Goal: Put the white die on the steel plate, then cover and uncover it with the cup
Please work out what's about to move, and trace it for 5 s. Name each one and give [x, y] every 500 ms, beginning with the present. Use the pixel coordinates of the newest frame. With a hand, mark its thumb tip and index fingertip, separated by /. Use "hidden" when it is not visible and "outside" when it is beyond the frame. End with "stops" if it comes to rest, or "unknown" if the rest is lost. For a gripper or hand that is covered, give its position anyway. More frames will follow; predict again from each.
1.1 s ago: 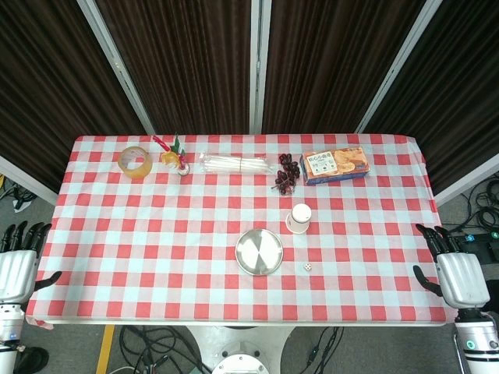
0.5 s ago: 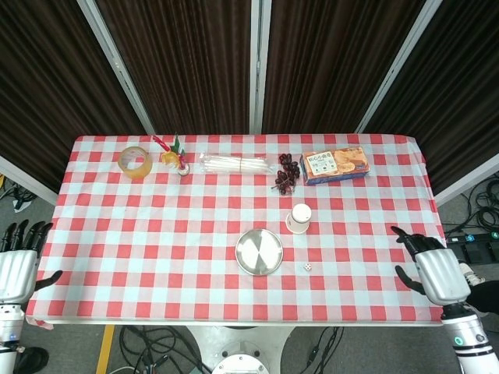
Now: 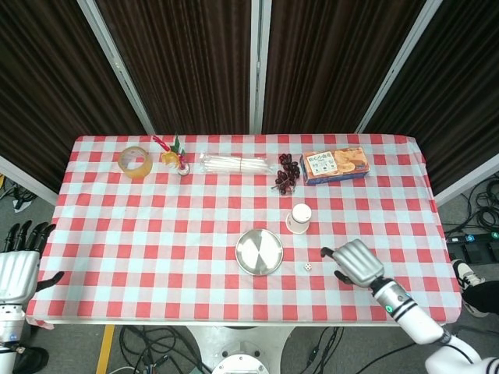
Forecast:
white die: [307, 266] [307, 266] [307, 266] [298, 261] [266, 252] [253, 251] [253, 252] [253, 252] [253, 252] [253, 252] hidden
white paper cup: [299, 218] [299, 218] [299, 218] [299, 218] [299, 218] [299, 218] [299, 218] [299, 218] [296, 218] [282, 226] [260, 250]
right robot hand: [335, 273]/[322, 254] [315, 271]/[304, 258] [310, 269]/[302, 259] [300, 264]/[293, 256] [269, 257]/[261, 247] [277, 241]/[261, 213] [294, 231]/[278, 192] [299, 229]/[290, 194] [300, 227]/[293, 199] [287, 233]/[279, 211] [266, 258]/[252, 236]

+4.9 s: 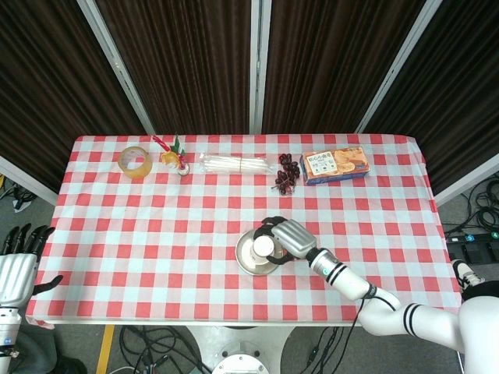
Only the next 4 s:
white paper cup: [262, 250] [254, 251] [260, 245] [260, 247] [260, 251] [259, 252] [258, 253] [267, 230] [288, 215]
round steel plate: [259, 252] [258, 253] [258, 252] [257, 255] [256, 258] [255, 259] [254, 262] [255, 260] [256, 258]
right robot hand: [267, 258]/[254, 236] [260, 259]/[246, 238] [265, 252]/[253, 232] [264, 254]/[251, 234] [264, 258]/[251, 238] [264, 259]/[250, 239] [264, 261]/[250, 240] [273, 239]/[261, 217] [295, 225]/[284, 194]

